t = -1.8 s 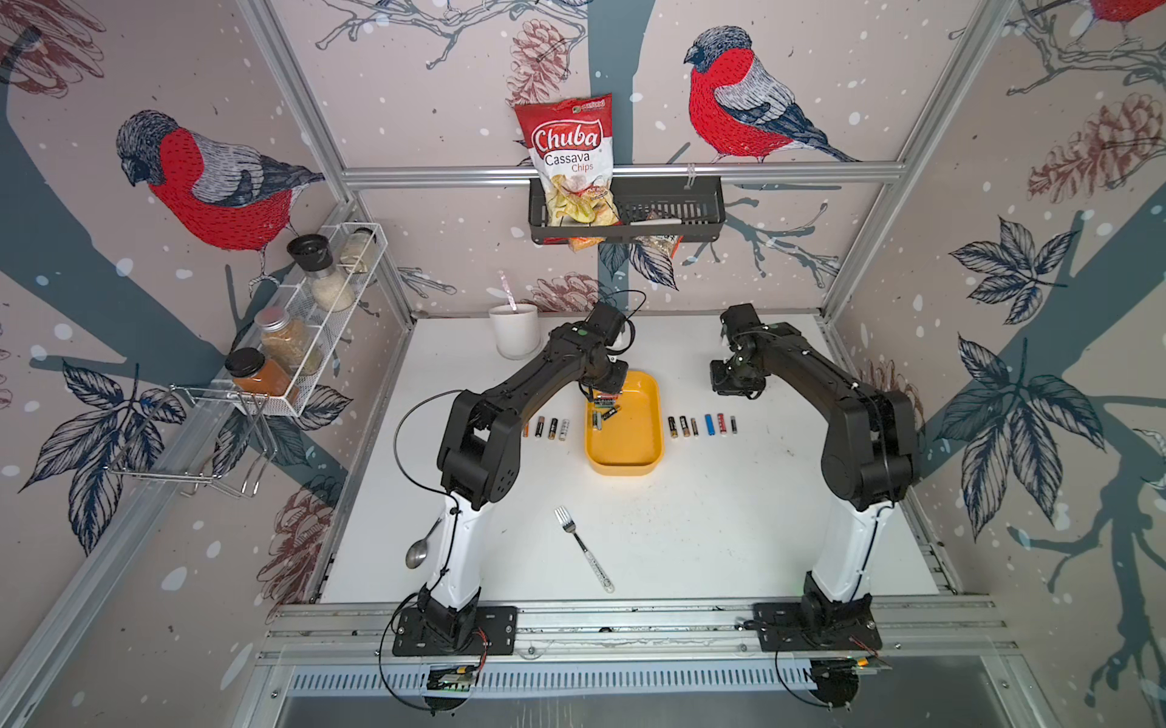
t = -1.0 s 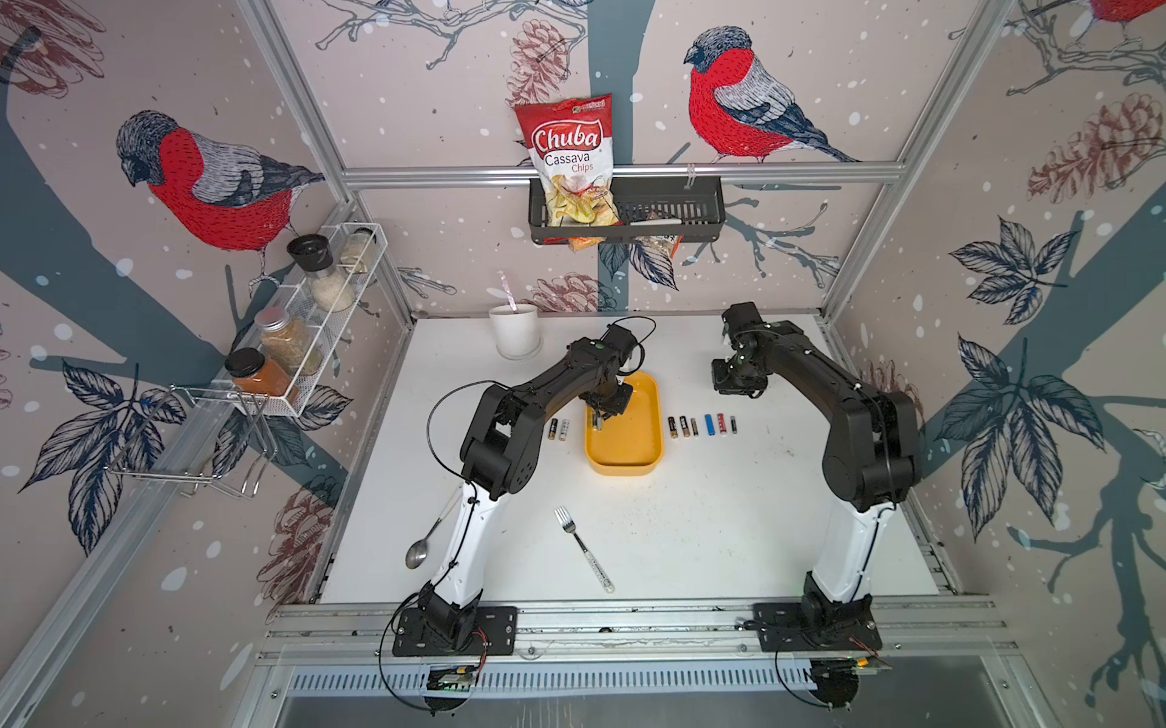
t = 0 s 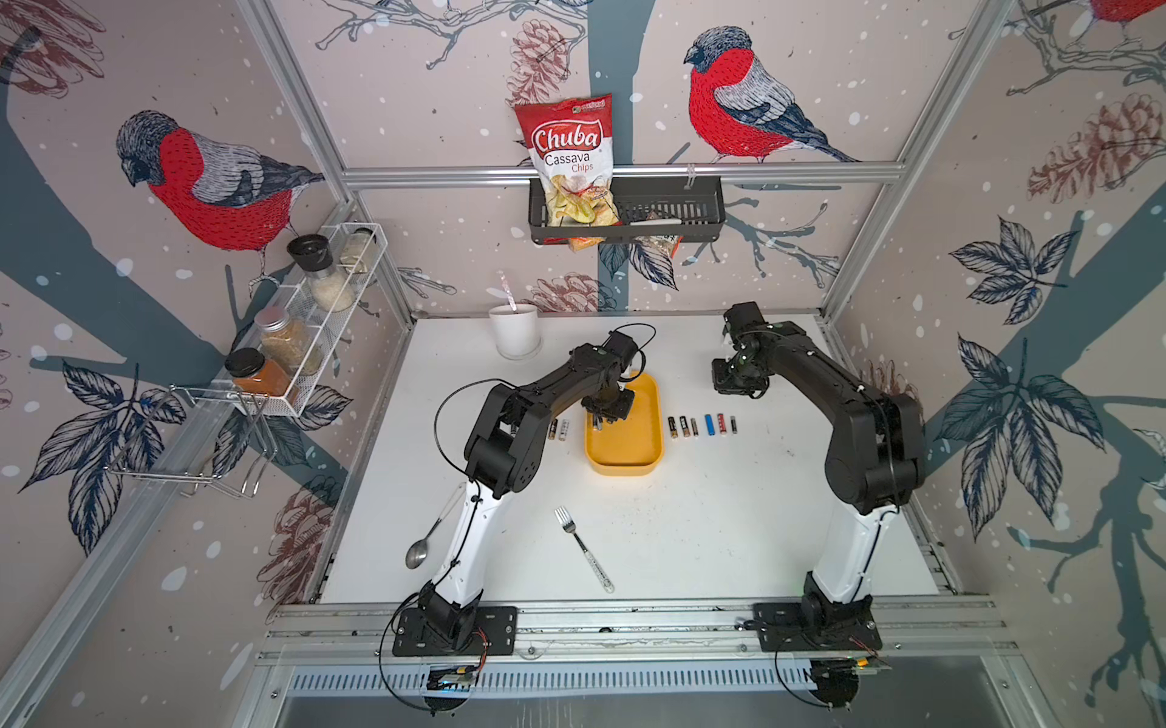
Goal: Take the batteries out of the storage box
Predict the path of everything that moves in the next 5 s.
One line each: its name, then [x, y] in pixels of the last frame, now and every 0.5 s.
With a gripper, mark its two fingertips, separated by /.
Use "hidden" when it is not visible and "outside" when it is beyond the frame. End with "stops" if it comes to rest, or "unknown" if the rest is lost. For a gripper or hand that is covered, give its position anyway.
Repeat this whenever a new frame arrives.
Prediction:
black battery: [609, 413] hidden hidden [559, 402] [524, 409] [491, 419] [496, 423] stops
robot's left gripper: [612, 415]/[617, 416] [617, 408]/[623, 409] [613, 401]/[619, 402] [590, 394]/[596, 394] [542, 394]/[548, 393] [500, 413]/[506, 412] [496, 422]/[502, 422] stops

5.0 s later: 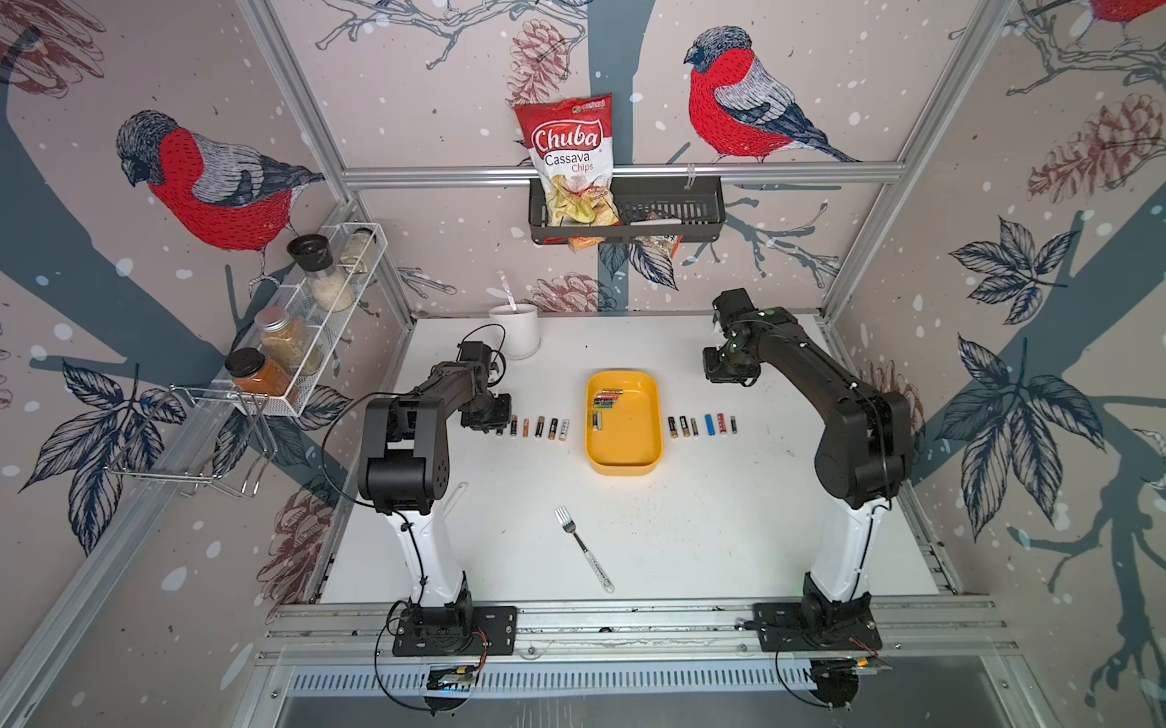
pale blue-grey battery: [594, 420] [594, 420] [594, 420] [594, 420] [594, 420] [594, 420] [598, 423] [607, 426] [619, 418] [634, 407] [647, 406]
robot's left gripper: [495, 426]/[505, 425] [494, 424]/[506, 423] [491, 406]/[503, 405] [501, 400]/[513, 399] [508, 404]/[521, 403] stops
robot's right gripper: [711, 379]/[721, 379] [710, 379]/[720, 379] [683, 369]/[693, 368] [619, 384]/[628, 382] [605, 404]/[614, 401] [598, 413]/[607, 411] [596, 420]/[605, 418] [600, 420]/[606, 418] [610, 413]/[616, 411] [628, 398]/[634, 397] [639, 397]/[645, 397]

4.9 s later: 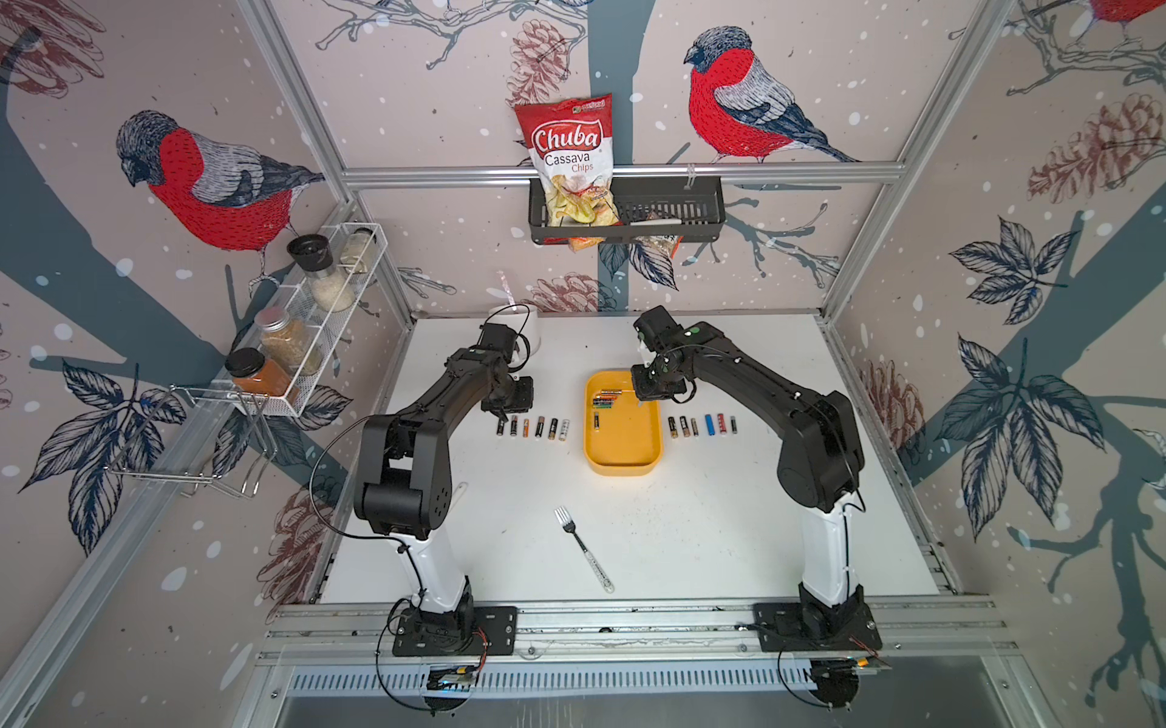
pale blue-grey battery: [649, 404] [640, 414] [632, 424] [638, 433] [639, 437] [636, 433] [654, 411] [674, 420] [681, 446] [680, 457] [680, 460]
robot's right gripper: [640, 395]/[646, 395] [629, 414]/[635, 413] [624, 418]/[633, 416] [626, 425]/[636, 423] [633, 434]/[640, 432] [630, 428]/[635, 426] [641, 400]/[646, 399] [675, 407]/[680, 407] [678, 444]/[683, 444] [675, 456]/[679, 456] [676, 460]/[681, 460]

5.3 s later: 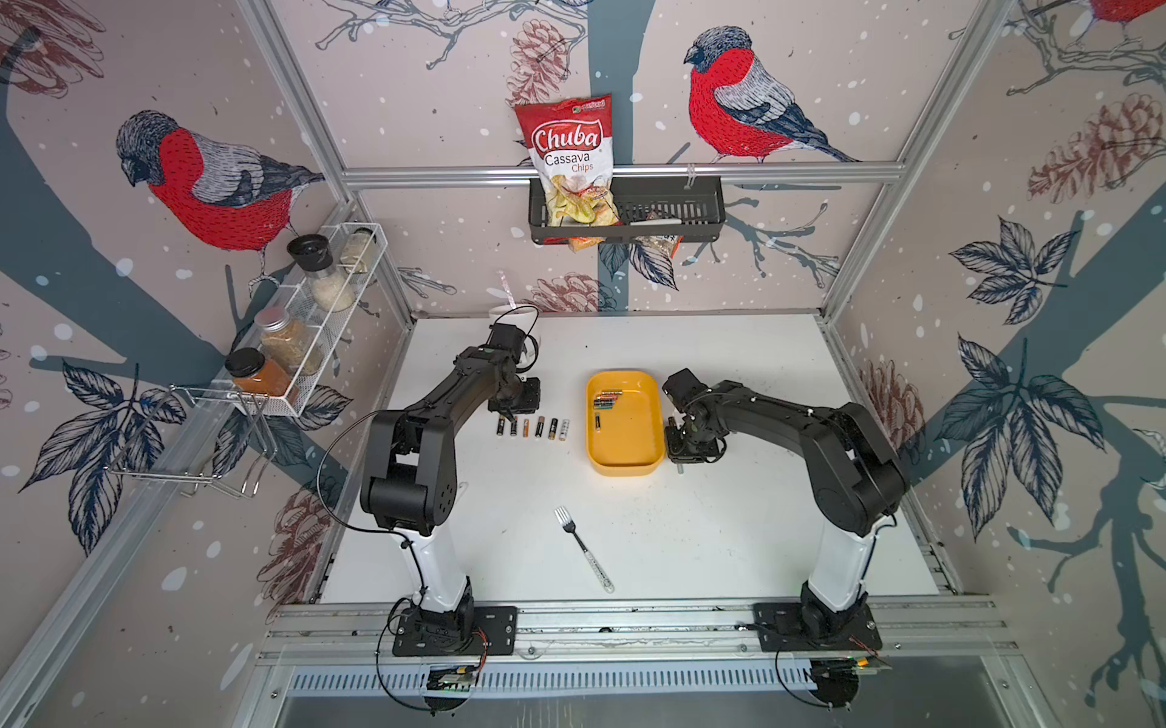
robot's left gripper: [522, 409]/[535, 408] [523, 408]/[535, 407] [525, 402]/[537, 401] [536, 373]/[549, 373] [593, 369]/[606, 371] [602, 395]/[615, 399] [598, 408]/[611, 412] [594, 413]/[606, 418] [594, 419]/[606, 423] [606, 424]/[612, 425] [619, 419]/[623, 420]
robot's right gripper: [676, 461]/[682, 461] [675, 458]/[683, 458] [675, 451]/[684, 451] [690, 431]/[699, 432] [703, 418]/[712, 419] stops

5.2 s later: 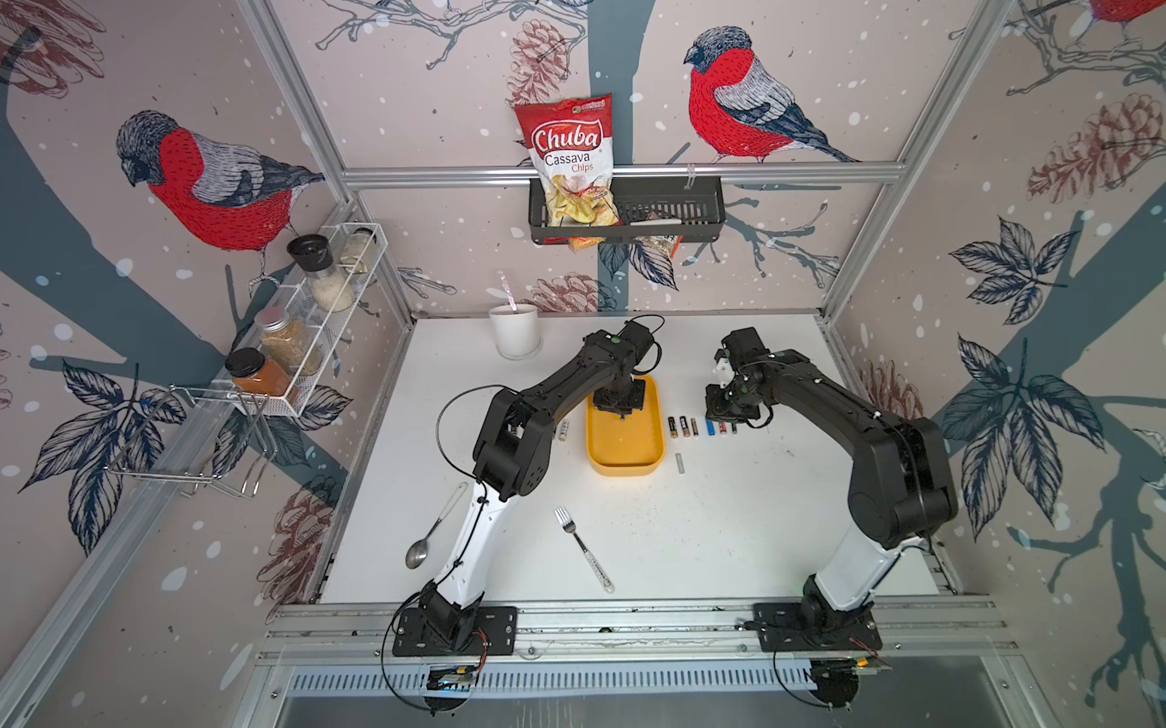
black battery: [621, 413] [592, 413] [557, 417] [552, 448] [558, 455] stops
robot's left gripper: [622, 411]/[626, 412] [604, 405]/[609, 405] [567, 413]/[571, 413] [553, 445]/[557, 444] [562, 458]/[566, 458] [563, 461]/[567, 461] [562, 461]/[567, 461] [559, 460]/[567, 460] [556, 460]/[567, 459] [557, 457]/[568, 455] [549, 441]/[561, 439]
robot's right gripper: [707, 417]/[716, 417] [698, 411]/[706, 411] [685, 407]/[693, 406] [682, 407]/[691, 407] [683, 408]/[691, 408] [684, 409]/[692, 409] [684, 409]/[692, 409] [684, 409]/[692, 409] [684, 409]/[692, 409] [683, 406]/[692, 406] [644, 395]/[653, 393]

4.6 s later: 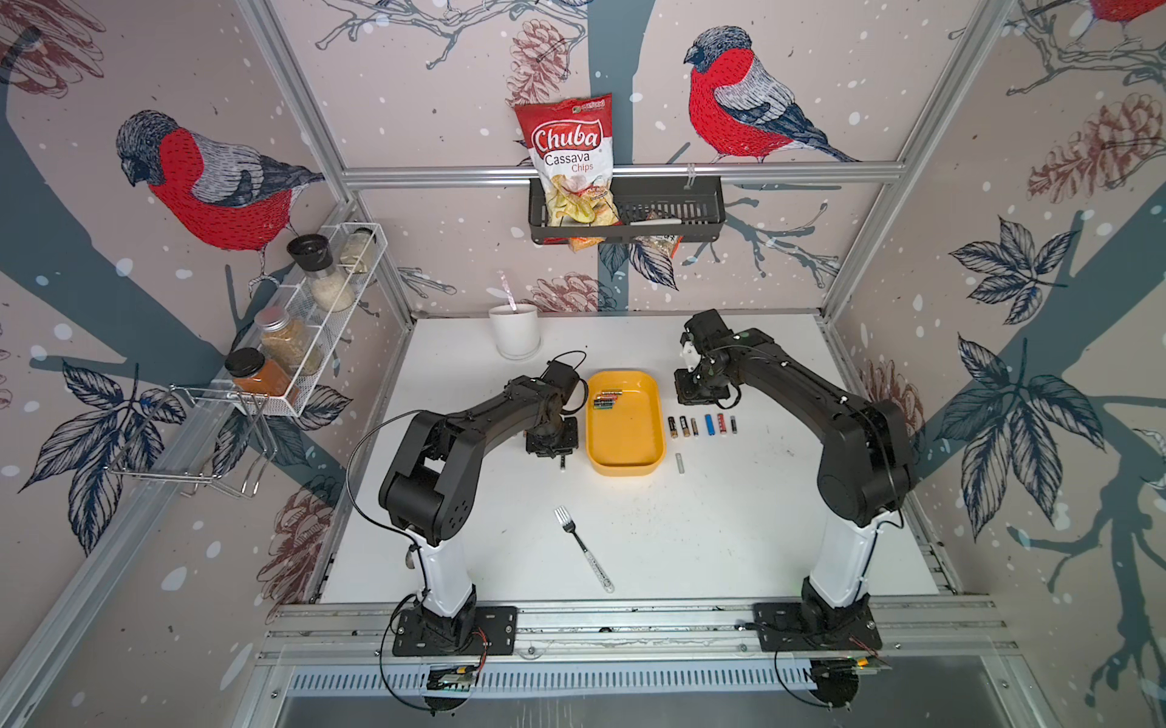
robot's left gripper: [555, 453]/[567, 452] [548, 440]/[561, 439] [549, 440]/[561, 438] [548, 439]/[561, 438] [548, 439]/[561, 437] [548, 439]/[561, 437] [548, 438]/[561, 436] [545, 438]/[557, 436] [545, 435]/[557, 434] stops
robot's right gripper: [679, 400]/[687, 400] [634, 400]/[643, 398] [608, 400]/[616, 397] [595, 396]/[605, 392] [599, 402]/[610, 398] [602, 407]/[611, 404] [604, 408]/[610, 405] [609, 408]/[615, 405] [618, 409]/[624, 406] [637, 404]/[643, 403] [677, 410]/[683, 409]

